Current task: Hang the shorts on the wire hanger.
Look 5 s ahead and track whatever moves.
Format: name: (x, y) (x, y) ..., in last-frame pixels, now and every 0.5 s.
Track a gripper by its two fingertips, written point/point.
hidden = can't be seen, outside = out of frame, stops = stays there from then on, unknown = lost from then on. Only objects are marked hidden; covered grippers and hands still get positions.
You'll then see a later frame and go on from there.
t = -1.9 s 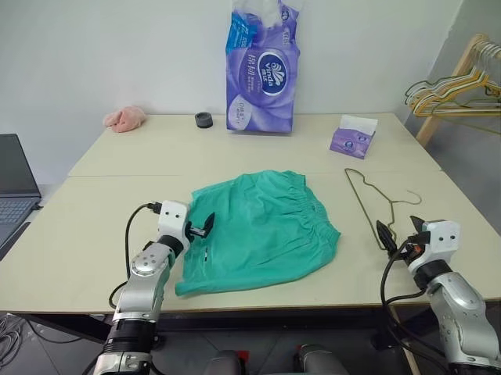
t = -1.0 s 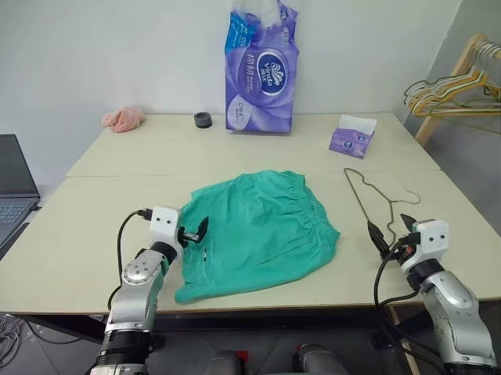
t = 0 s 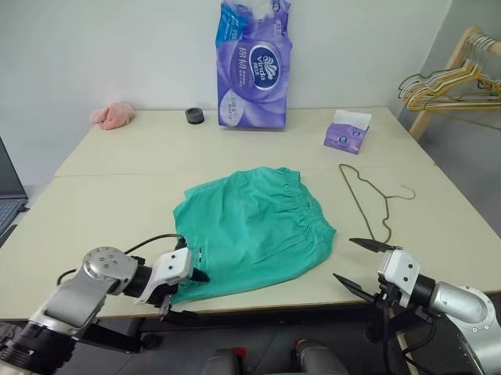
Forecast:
green shorts: (251, 230) (250, 228) (248, 223) (245, 220) (243, 223) (243, 222) (243, 222) (241, 222) (238, 218) (255, 98) (269, 95)
olive green wire hanger: (372, 202) (370, 201) (368, 200) (367, 200) (366, 200) (363, 198) (360, 198) (359, 198) (360, 198) (363, 191) (354, 191)
left gripper: (210, 280)/(200, 316) (214, 277)/(211, 289) (212, 262)/(212, 265) (207, 252)/(207, 254) (204, 263)/(204, 265) (204, 259)/(204, 261) (204, 258)/(204, 260) (204, 258)/(204, 260) (205, 243)/(205, 246) (186, 57)/(188, 61) (188, 116)/(188, 120)
right gripper: (349, 239)/(333, 273) (345, 236)/(334, 270) (323, 221)/(321, 258) (305, 226)/(310, 248) (312, 234)/(313, 241) (324, 227)/(328, 250) (310, 219)/(319, 246) (299, 229)/(304, 237) (298, 219)/(301, 224) (314, 51)/(316, 55) (327, 110)/(329, 114)

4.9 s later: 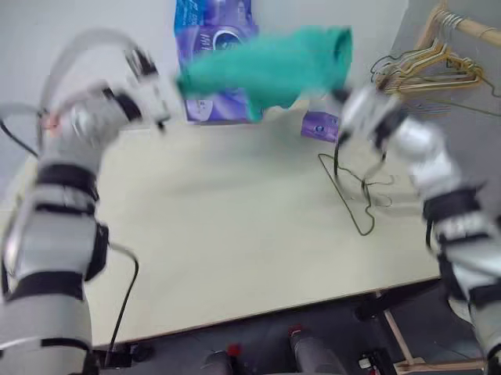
green shorts: (272, 69) (257, 200) (256, 224) (256, 245) (260, 251) (260, 254) (258, 254) (252, 256) stops
olive green wire hanger: (353, 191) (360, 195) (363, 195) (366, 195) (366, 195) (365, 195) (362, 194) (355, 192) stops
left gripper: (183, 80)/(184, 84) (205, 262)/(205, 265) (200, 294)/(200, 296) (197, 320)/(196, 322) (211, 306)/(202, 334) (231, 275)/(226, 308) (239, 259)/(238, 288) (240, 257)/(240, 286) (241, 231)/(247, 255) (242, 198)/(254, 222) (252, 187)/(260, 218)
right gripper: (330, 90)/(332, 94) (312, 191)/(316, 197) (322, 236)/(325, 241) (331, 275)/(334, 281) (327, 267)/(343, 289) (317, 233)/(321, 261) (306, 198)/(296, 221) (310, 169)/(296, 186) (316, 152)/(298, 167) (342, 166)/(321, 181) (379, 197)/(359, 213)

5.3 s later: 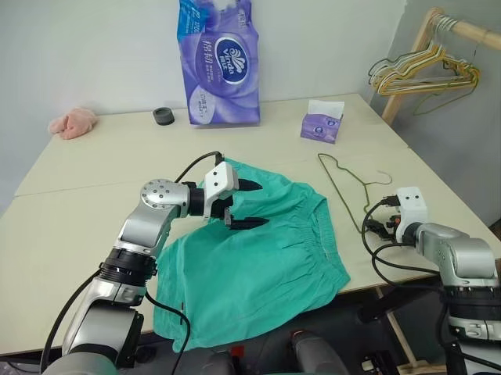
olive green wire hanger: (351, 191) (346, 184) (355, 167) (307, 154) (283, 161) (276, 160) (275, 159) (276, 170) (281, 193) (285, 199) (287, 200)
left gripper: (263, 187)/(269, 220) (266, 184)/(273, 217) (246, 163)/(259, 190) (227, 150)/(239, 171) (232, 181)/(238, 204) (235, 195)/(237, 208) (236, 204)/(236, 206) (233, 209)/(233, 212) (229, 217)/(229, 220) (233, 217)/(233, 220) (234, 210)/(235, 217)
right gripper: (380, 204)/(363, 222) (375, 214)/(373, 217) (388, 195)/(387, 199) (362, 152)/(362, 155) (338, 152)/(338, 155) (331, 147)/(331, 150) (332, 149)/(330, 158) (335, 165)/(329, 187) (338, 187)/(329, 216) (321, 208)/(314, 227) (316, 222)/(315, 225)

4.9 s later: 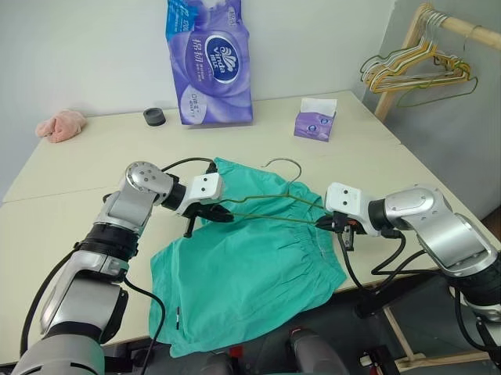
olive green wire hanger: (287, 201) (290, 196) (370, 219) (376, 230) (352, 220) (335, 213) (317, 191) (302, 193) (294, 194) stops
left gripper: (233, 216)/(233, 220) (235, 185)/(240, 205) (213, 187)/(221, 205) (232, 193)/(237, 211) (235, 193)/(240, 211) (225, 170)/(235, 187) (230, 155)/(239, 171) (235, 155)/(242, 175) (253, 165)/(254, 196) (253, 185)/(252, 214) (255, 205)/(254, 211)
right gripper: (315, 222)/(315, 225) (319, 220)/(319, 223) (395, 262)/(395, 266) (391, 280)/(391, 283) (365, 269)/(365, 271) (353, 258)/(353, 260) (328, 237)/(328, 239) (317, 233)/(317, 235) (321, 225)/(321, 228) (317, 221)/(317, 225) (323, 215)/(320, 224)

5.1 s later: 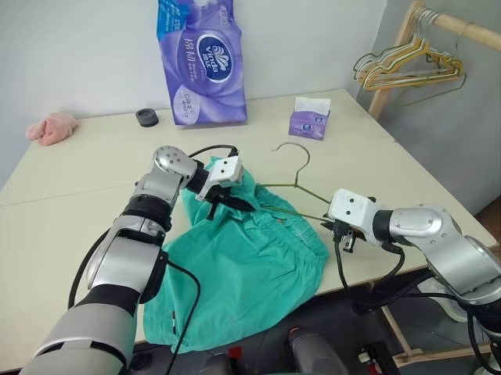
green shorts: (234, 259) (229, 258) (223, 258) (222, 258) (227, 254) (260, 243) (281, 245) (282, 245) (283, 246) (284, 243) (283, 248)
olive green wire hanger: (291, 195) (283, 182) (273, 171) (270, 167) (269, 159) (275, 145) (285, 170) (280, 173) (280, 182) (281, 178) (281, 171)
left gripper: (255, 209)/(254, 211) (247, 203)/(246, 205) (237, 197)/(236, 200) (235, 196)/(234, 198) (234, 191)/(234, 194) (239, 185)/(238, 188) (239, 199)/(238, 201) (237, 199)/(236, 202) (236, 204)/(235, 206) (240, 198)/(239, 201) (240, 200)/(240, 202)
right gripper: (324, 214)/(320, 224) (338, 221)/(324, 244) (339, 233)/(318, 257) (302, 239)/(284, 247) (297, 237)/(296, 240) (338, 210)/(338, 213) (360, 206)/(360, 208) (361, 209)/(361, 211) (362, 209)/(362, 212) (362, 210)/(362, 213) (362, 225)/(362, 227)

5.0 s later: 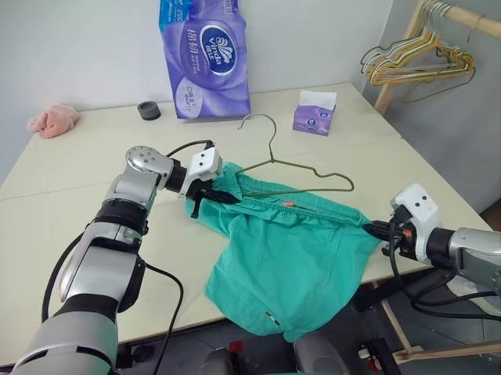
green shorts: (283, 248) (283, 248) (283, 248) (282, 247) (280, 241) (293, 241) (296, 242) (295, 243) (298, 242) (304, 240) (309, 238)
olive green wire hanger: (281, 171) (282, 170) (278, 181) (274, 189) (277, 188) (285, 191) (290, 192) (290, 194) (299, 192) (314, 185) (329, 179)
left gripper: (240, 200)/(240, 202) (239, 200)/(238, 202) (235, 206)/(234, 208) (232, 208)/(231, 209) (240, 207)/(239, 210) (249, 213)/(249, 215) (253, 214)/(252, 216) (254, 214)/(253, 216) (249, 203)/(250, 209) (240, 183)/(245, 196) (232, 164)/(240, 184)
right gripper: (362, 225)/(362, 227) (361, 220)/(361, 222) (361, 217)/(361, 220) (351, 209)/(351, 212) (323, 189)/(321, 196) (330, 182)/(316, 209) (348, 186)/(332, 213) (329, 199)/(322, 213) (328, 206)/(326, 211) (338, 209)/(336, 213) (348, 213)/(347, 215)

